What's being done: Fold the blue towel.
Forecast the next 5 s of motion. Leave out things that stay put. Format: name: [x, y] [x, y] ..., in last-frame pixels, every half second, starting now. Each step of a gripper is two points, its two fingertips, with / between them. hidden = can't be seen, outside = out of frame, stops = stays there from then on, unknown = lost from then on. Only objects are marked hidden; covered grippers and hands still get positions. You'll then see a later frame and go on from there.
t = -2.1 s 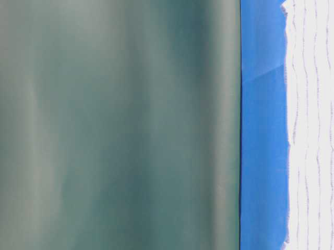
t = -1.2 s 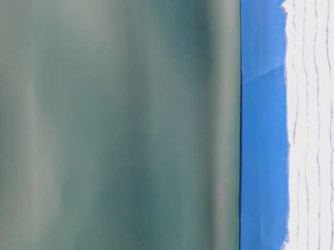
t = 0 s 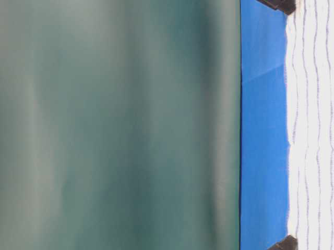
blue-striped white towel: [320, 126] [319, 126] [310, 125] [303, 125] [306, 125] [316, 127] [331, 125] stops
left gripper: [290, 236]/[296, 240] [286, 239]/[290, 241] [244, 241]/[248, 244] [232, 245]/[237, 247] outside outside outside outside outside outside outside
right gripper: [288, 14]/[294, 9] [283, 14]/[288, 10] [247, 17]/[253, 14] [238, 12]/[244, 9] [241, 6]/[246, 4] outside outside outside outside outside outside

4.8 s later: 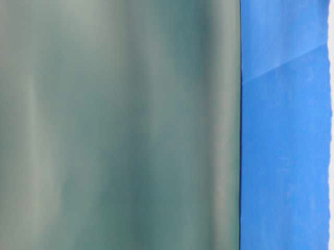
blue-striped white towel: [332, 125] [331, 123] [315, 124] [299, 125] [277, 127] [267, 88] [259, 56] [260, 44] [265, 42] [278, 60] [287, 82]
left gripper: outside outside outside outside [211, 184]/[218, 191] [199, 90]/[209, 96] [182, 22]/[190, 27] [197, 8]/[207, 9] [219, 10]/[231, 11] [250, 39]/[262, 41] [276, 78]/[287, 82]
right gripper: outside outside outside outside [191, 40]/[196, 36] [181, 83]/[186, 80] [184, 104]/[188, 101] [186, 95]/[190, 92] [190, 91]/[194, 89] [200, 103]/[204, 100] [212, 119]/[216, 116]

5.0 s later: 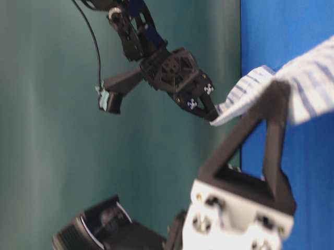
blue-striped white towel: [287, 84] [297, 105] [307, 126] [313, 138] [313, 138] [313, 138] [313, 138] [313, 138] [312, 137] [309, 134] [304, 130]
left gripper: [276, 82]/[287, 85] [297, 118]/[305, 122] [318, 154]/[323, 159] [305, 183]/[308, 188] [238, 200]/[244, 205] [207, 182]/[213, 186] [224, 157]/[230, 160] [252, 150]/[257, 153] [259, 150]/[262, 152] [252, 148]/[255, 150] [239, 143]/[243, 146]
right gripper: [212, 121]/[217, 118] [221, 133]/[226, 130] [229, 145]/[234, 142] [230, 141]/[235, 138] [219, 112]/[225, 108] [215, 99]/[220, 95] [239, 104]/[244, 100] [262, 109]/[266, 106] [264, 111]/[268, 108] [259, 109]/[263, 106] [249, 106]/[253, 103]

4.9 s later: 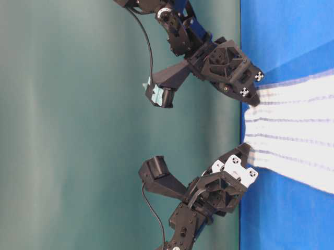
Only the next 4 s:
blue-striped white towel: [306, 131] [295, 128] [285, 127] [291, 127] [299, 127] [310, 130] [321, 132] stops
left gripper: [245, 143]/[249, 146] [218, 142]/[222, 144] [201, 148]/[207, 152] [229, 163]/[236, 167] [259, 176]/[268, 181] [278, 180]/[294, 189] [275, 182]/[314, 208] outside outside
right gripper: [254, 106]/[259, 103] [227, 107]/[231, 104] [217, 96]/[222, 92] [242, 87]/[248, 83] [267, 81]/[275, 76] [284, 81]/[297, 75] [285, 68]/[314, 62] outside outside

